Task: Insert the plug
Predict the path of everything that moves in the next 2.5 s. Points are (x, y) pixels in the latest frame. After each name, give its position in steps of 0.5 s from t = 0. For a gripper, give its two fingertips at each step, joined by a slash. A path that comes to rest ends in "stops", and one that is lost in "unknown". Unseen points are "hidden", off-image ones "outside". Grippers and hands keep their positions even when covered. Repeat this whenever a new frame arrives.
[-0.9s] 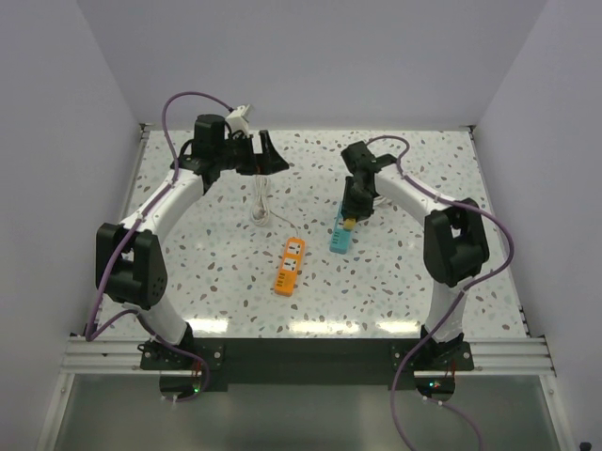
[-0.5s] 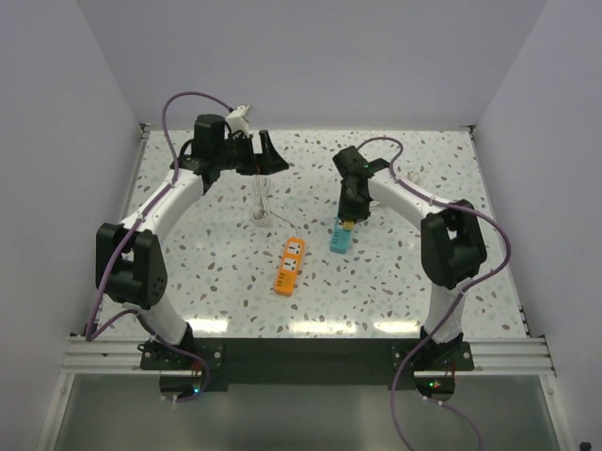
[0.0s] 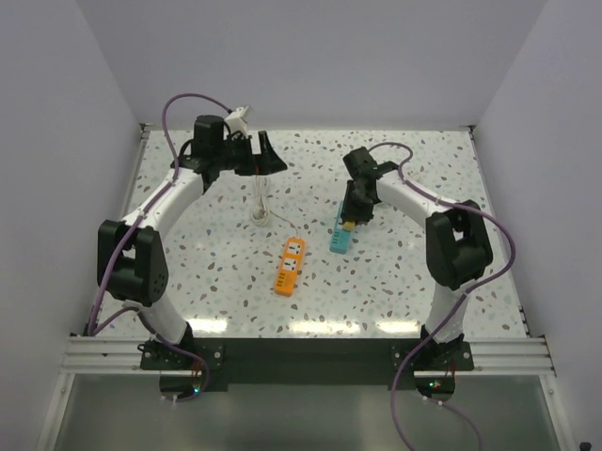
robot's left gripper: (264, 167)/(286, 166) (263, 167)/(285, 167) (261, 168)/(284, 166) (258, 164)/(281, 163) (232, 158)/(259, 156) (215, 150)/(245, 148)
robot's right gripper: (345, 228)/(354, 230) (345, 228)/(353, 229) (344, 227)/(353, 228) (331, 223)/(356, 226) (337, 185)/(367, 192) (388, 179)/(417, 190)

